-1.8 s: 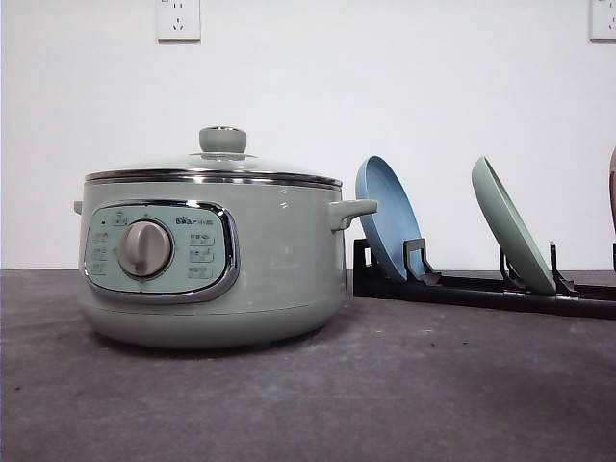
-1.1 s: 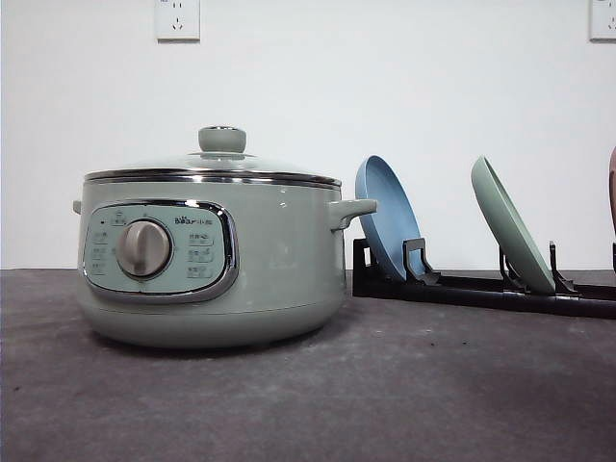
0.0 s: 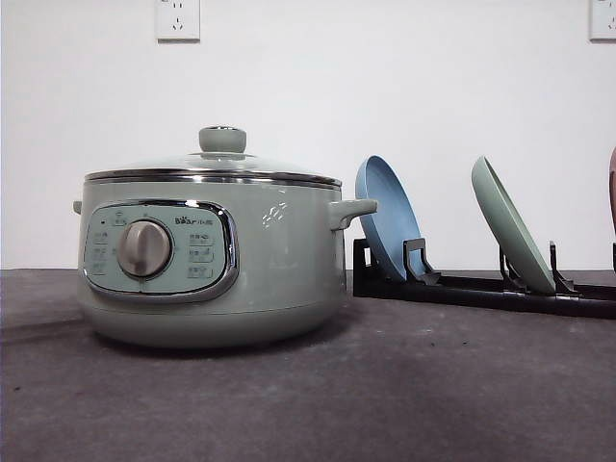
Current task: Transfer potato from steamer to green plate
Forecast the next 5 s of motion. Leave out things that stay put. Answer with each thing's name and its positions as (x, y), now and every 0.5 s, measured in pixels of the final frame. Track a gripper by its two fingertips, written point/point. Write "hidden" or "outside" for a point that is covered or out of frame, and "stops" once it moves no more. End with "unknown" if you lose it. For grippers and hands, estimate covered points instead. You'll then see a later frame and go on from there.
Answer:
green plate: (513, 227) (513, 227) (513, 227) (513, 227) (513, 227) (513, 227) (513, 227) (513, 227) (513, 227) (514, 203) (517, 144)
robot's right gripper: outside outside outside outside outside outside/(535, 0) (437, 82)/(488, 112) (446, 144)/(492, 163) (457, 151)/(480, 161) (461, 174)/(467, 177) (462, 147)/(462, 147)

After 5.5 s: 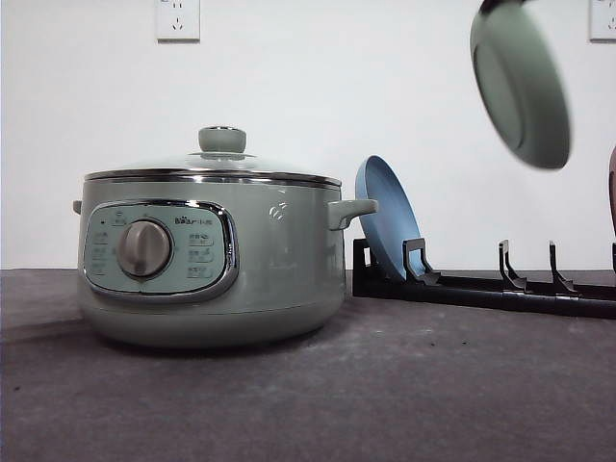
green plate: (521, 85) (574, 24) (570, 173) (554, 295) (532, 359) (529, 382) stops
robot's left gripper: outside outside outside outside outside outside outside outside (124, 3)/outside (193, 83)/(251, 55) (231, 141)/(287, 120)
robot's right gripper: (475, 7)/(475, 7) outside (556, 77)/(556, 77) (487, 284)/(487, 284) (443, 370)/(454, 362) (371, 187)/(448, 197) outside outside outside stops

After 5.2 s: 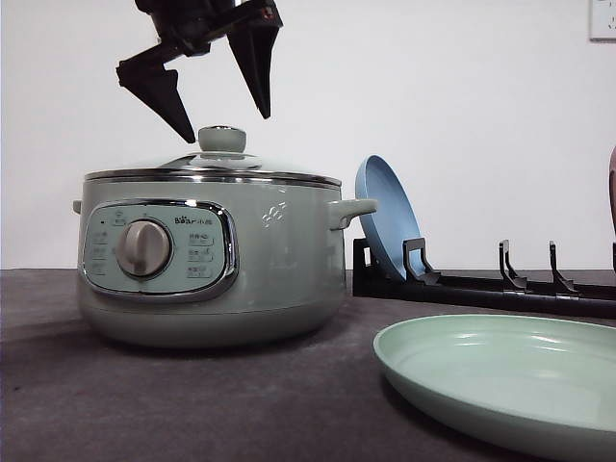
glass steamer lid: (216, 166) (216, 166) (216, 166) (216, 166) (226, 124) (182, 100) (77, 81) (21, 83) stops
robot's left gripper: (233, 154)/(289, 134) (234, 160)/(284, 144) (250, 166)/(288, 157) (264, 169)/(265, 169) (272, 120)/(273, 120) (233, 98)/(234, 98) (89, 76)/(90, 76) (53, 77)/(54, 77) stops
robot's right gripper: outside outside outside outside outside outside outside outside (264, 12)/(317, 74) (171, 136)/(225, 160) (168, 241)/(220, 247)

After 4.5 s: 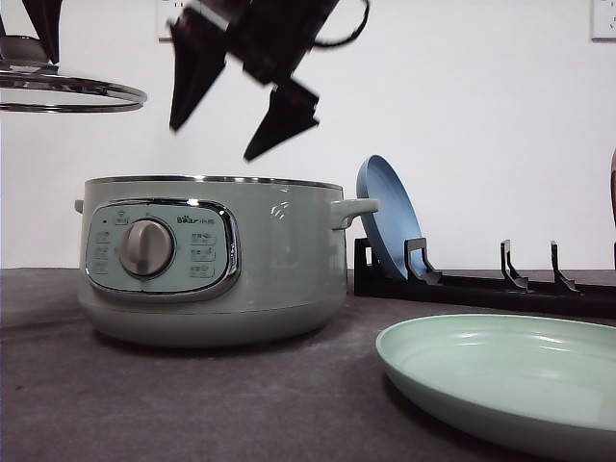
glass steamer lid: (22, 83) (22, 83) (22, 83) (22, 83) (22, 83) (23, 83) (26, 84) (26, 84) (30, 84) (52, 82) (74, 81)
orange-brown potato: hidden hidden hidden (295, 45) hidden hidden (546, 275) (527, 338) (535, 353) stops
robot's left gripper: (54, 77)/(55, 77) (54, 77)/(55, 77) (54, 78)/(55, 78) (54, 78)/(55, 78) (54, 78)/(55, 78) (54, 78)/(55, 78) (59, 78)/(59, 78) (59, 78)/(59, 78) (59, 78)/(59, 78) (67, 78)/(68, 78) (90, 77)/(91, 77)
robot's right gripper: (171, 136)/(225, 160) (168, 241)/(220, 247) (184, 265)/(206, 267) (242, 93)/(264, 104) outside (518, 56)/(545, 77) (492, 310)/(530, 320) (474, 356)/(511, 362) (469, 349)/(545, 361) outside/(605, 19) outside

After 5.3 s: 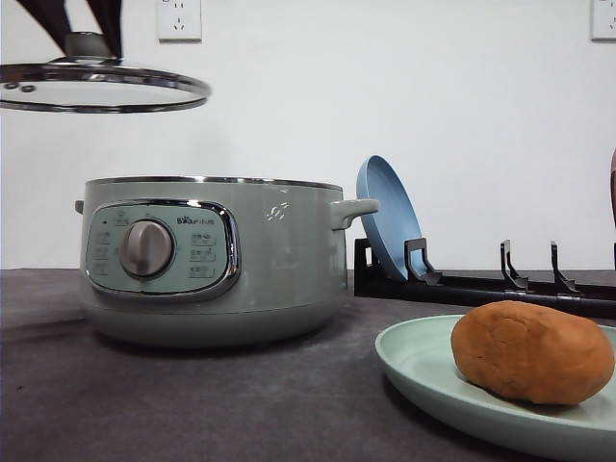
glass steamer lid: (86, 81) (135, 96) (189, 112) (220, 135) (218, 150) (219, 155) (216, 158) (213, 160) stops
robot's left gripper: (129, 75)/(130, 74) (223, 59)/(223, 59) (256, 79)/(257, 78) (265, 133)/(266, 133) (265, 147)/(265, 147) (265, 151)/(266, 151) (262, 158)/(263, 158) (260, 161)/(260, 161) (261, 166)/(262, 166) stops

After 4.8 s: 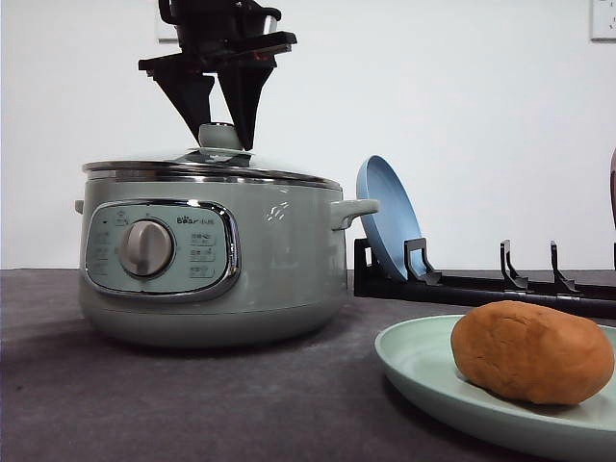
robot's left gripper: (262, 167)/(263, 166) (259, 168)/(260, 168) (232, 173)/(285, 166) (219, 104)/(278, 90) outside outside outside outside outside outside outside

